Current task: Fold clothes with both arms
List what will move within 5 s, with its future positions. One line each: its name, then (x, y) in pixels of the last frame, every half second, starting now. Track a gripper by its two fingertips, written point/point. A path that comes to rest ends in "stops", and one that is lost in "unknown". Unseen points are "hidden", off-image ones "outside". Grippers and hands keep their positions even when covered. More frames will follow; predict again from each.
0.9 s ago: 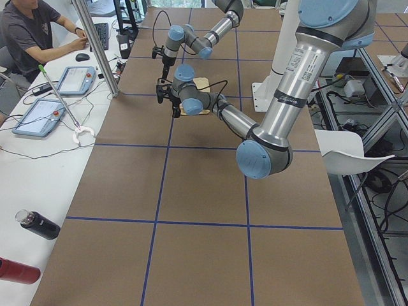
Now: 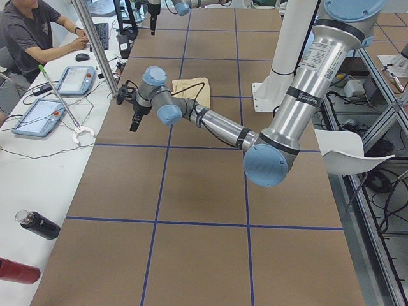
robot's left gripper: (132, 130)/(138, 115) (111, 147)/(123, 134) (118, 172)/(131, 158) (124, 203)/(141, 189) (135, 217)/(151, 199) (158, 225)/(169, 204) (161, 225)/(171, 204) (167, 217)/(171, 195) (166, 219)/(170, 197) (162, 217)/(167, 195) (164, 220)/(168, 198)
robot's right gripper: (154, 35)/(155, 28) (162, 15)/(162, 9) (180, 15)/(180, 8) (192, 14)/(192, 7) (195, 15)/(196, 9) (197, 16)/(197, 11) stops

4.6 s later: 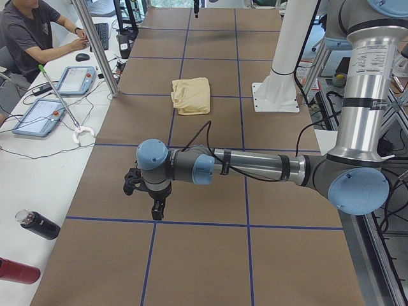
robot's left gripper: (161, 216)/(166, 194) (165, 222)/(169, 199) (166, 224)/(170, 201) (166, 224)/(170, 201) (165, 224)/(169, 200) (166, 225)/(170, 201) stops
robot's right gripper: (198, 18)/(199, 12) (198, 18)/(199, 12) (197, 17)/(198, 11) (197, 9)/(199, 4) (201, 6)/(202, 0) stops

